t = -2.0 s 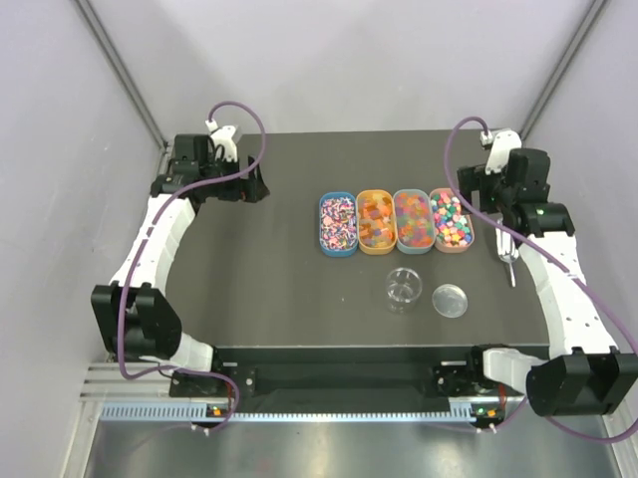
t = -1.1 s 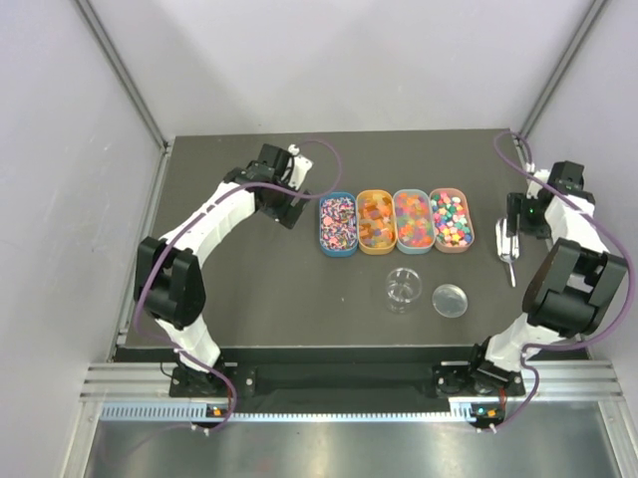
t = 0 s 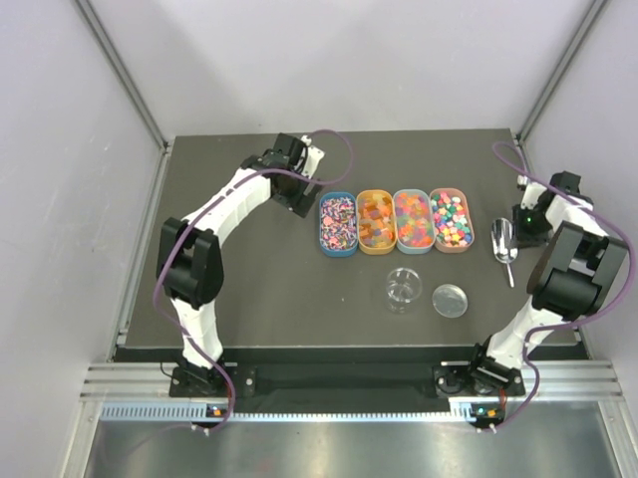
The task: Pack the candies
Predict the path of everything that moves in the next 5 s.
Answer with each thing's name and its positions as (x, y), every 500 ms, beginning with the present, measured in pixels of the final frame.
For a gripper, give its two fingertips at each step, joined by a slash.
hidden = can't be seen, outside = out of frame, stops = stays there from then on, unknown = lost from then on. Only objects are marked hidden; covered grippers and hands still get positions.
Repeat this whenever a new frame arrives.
metal scoop: (505, 246) (509, 238) (460, 228) (419, 219) (418, 218) (415, 218) (404, 210) (386, 190) (381, 195) (374, 193) (371, 161)
robot's left gripper: (280, 197)/(304, 212) (291, 188)/(316, 204) (340, 130)/(359, 140) (372, 183)/(380, 184) (388, 197)/(395, 198) (392, 201)/(396, 201) (392, 203)/(392, 203) (359, 171)/(359, 171) (361, 181)/(361, 181) (355, 178)/(355, 178) (354, 149)/(354, 149)
robot's right gripper: (512, 247)/(516, 247) (518, 239)/(519, 239) (449, 202)/(450, 202) (423, 215)/(423, 214) (421, 211)/(421, 211) (418, 215)/(418, 215) (416, 216)/(419, 212) (429, 210)/(453, 178) (406, 197)/(420, 175) stops

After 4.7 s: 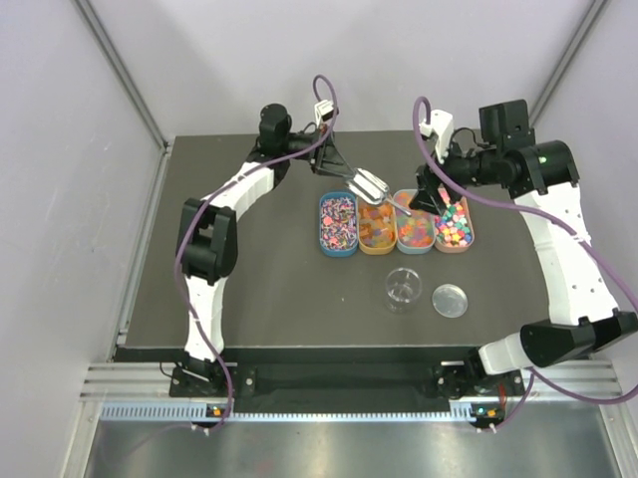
metal scoop: (373, 188) (369, 136) (355, 171) (343, 172) (356, 175) (359, 174) (361, 177) (363, 180) stops
robot's left gripper: (355, 173)/(355, 173) (347, 108)/(347, 108) (336, 154)/(336, 154) (319, 165)/(319, 165) (333, 165)/(333, 165) (334, 164)/(334, 164) (338, 167)/(338, 167) stops
robot's right gripper: (410, 204)/(424, 181) (410, 188)/(427, 163) (418, 190)/(438, 163) (415, 209)/(435, 182) (399, 190)/(414, 166) (389, 184)/(400, 166) (382, 190)/(389, 176) (383, 185)/(389, 174) (380, 185)/(389, 171) (386, 193)/(396, 178) (385, 195)/(394, 182)

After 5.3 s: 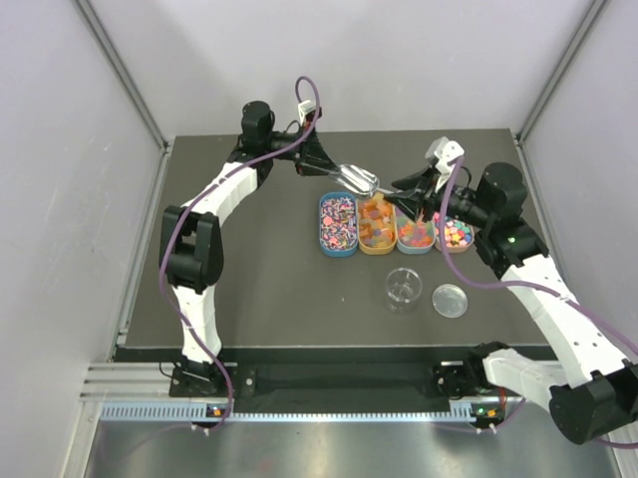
metal scoop: (363, 183) (364, 181) (363, 183) (380, 192) (420, 211) (459, 229) (467, 235) (468, 238) (466, 239) (462, 238) (458, 238)
robot's left gripper: (341, 171)/(341, 171) (341, 170)/(341, 170) (340, 170)/(340, 168) (337, 171)/(337, 158) (354, 157)/(378, 176) (366, 158)/(381, 164) (386, 175)/(397, 179) (378, 164)/(389, 167) (377, 171)/(388, 174) stops
robot's right gripper: (384, 194)/(391, 183) (382, 191)/(387, 184) (382, 185)/(384, 183) (405, 176)/(407, 173) (465, 204)/(468, 203) (475, 223)/(477, 223) (473, 227)/(475, 226) (471, 233)/(473, 232) (471, 237)/(474, 236) (466, 244)/(469, 244) (466, 240)/(469, 240)

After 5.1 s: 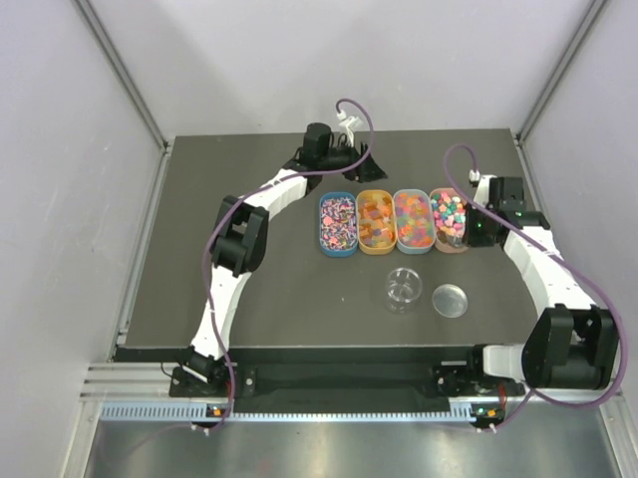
metal scoop: (458, 238) (457, 235) (455, 233) (451, 232) (449, 230) (448, 227) (451, 223) (448, 215) (437, 204) (423, 264) (423, 281)
robot's left gripper: (376, 171)/(387, 174) (375, 174)/(385, 177) (373, 176)/(384, 180) (371, 182)/(381, 186) (369, 187)/(380, 191) (368, 193)/(378, 197) (367, 192)/(378, 198) (362, 193)/(374, 200) (337, 175)/(351, 184) (325, 173)/(340, 183) (323, 176)/(338, 186)
robot's right gripper: (467, 241)/(469, 241) (468, 242)/(471, 242) (462, 248)/(465, 248) (457, 249)/(459, 249) (454, 246)/(457, 246) (452, 248)/(454, 248) (453, 252)/(455, 252) (459, 241)/(462, 241) (455, 237)/(458, 235) (450, 288)/(452, 285) (455, 303)/(455, 300)

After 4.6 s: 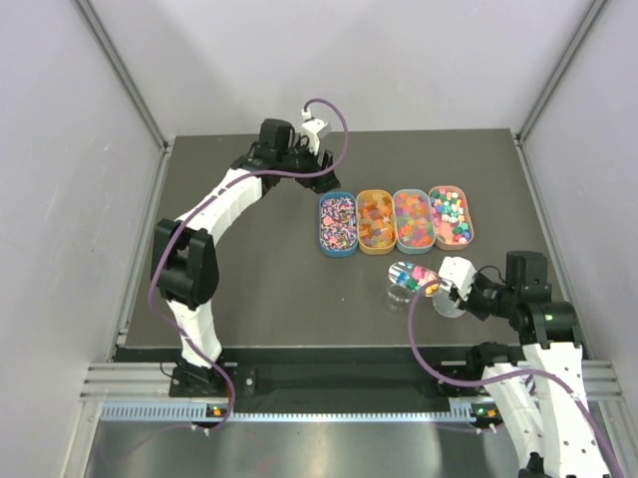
metal scoop: (420, 280) (424, 282) (429, 284) (433, 284) (438, 283) (437, 279) (437, 279) (442, 261) (453, 225) (461, 212) (462, 231)
robot's left gripper: (324, 174)/(339, 184) (323, 177)/(338, 187) (324, 183)/(339, 193) (323, 185)/(337, 194) (321, 185)/(335, 193) (320, 189)/(334, 197) (319, 189)/(334, 197) (319, 189)/(334, 197) (335, 164)/(349, 172) (343, 171)/(355, 179) (371, 166)/(382, 172)
robot's right gripper: (451, 295)/(453, 292) (457, 306)/(457, 303) (464, 298)/(465, 295) (471, 292)/(472, 289) (476, 290)/(477, 287) (480, 279)/(480, 276) (481, 283)/(481, 280) (479, 281)/(479, 279) (473, 226)/(475, 225) (480, 220)/(482, 218) (482, 244)/(484, 243)

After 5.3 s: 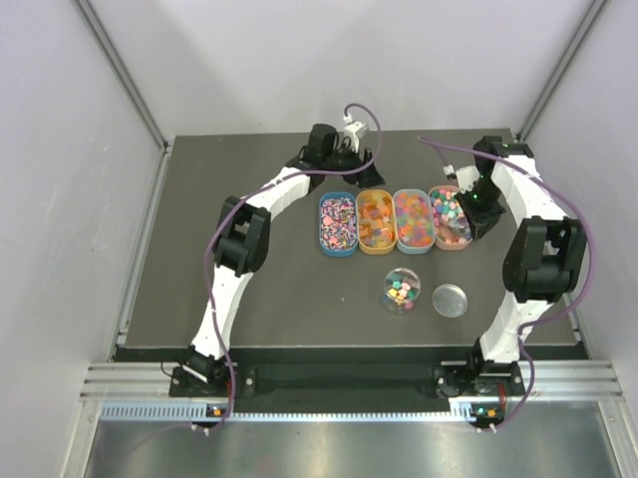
metal scoop: (460, 226) (454, 225) (448, 223) (446, 220) (448, 215) (443, 230) (435, 258) (439, 283) (437, 279) (430, 284) (430, 278)
robot's left gripper: (373, 175)/(384, 181) (371, 183)/(382, 188) (369, 188)/(380, 194) (371, 188)/(381, 195) (369, 191)/(380, 199) (346, 171)/(359, 183) (327, 185)/(341, 196) (324, 181)/(338, 192) (321, 186)/(336, 197) (318, 190)/(333, 200) (317, 189)/(332, 199)
robot's right gripper: (476, 238)/(478, 237) (469, 248)/(471, 247) (459, 252)/(461, 251) (454, 257)/(456, 256) (456, 248)/(459, 247) (467, 248)/(469, 247) (475, 279)/(476, 276) (487, 294)/(487, 291) (489, 277)/(489, 274) (480, 274)/(480, 271) (482, 267)/(481, 264)

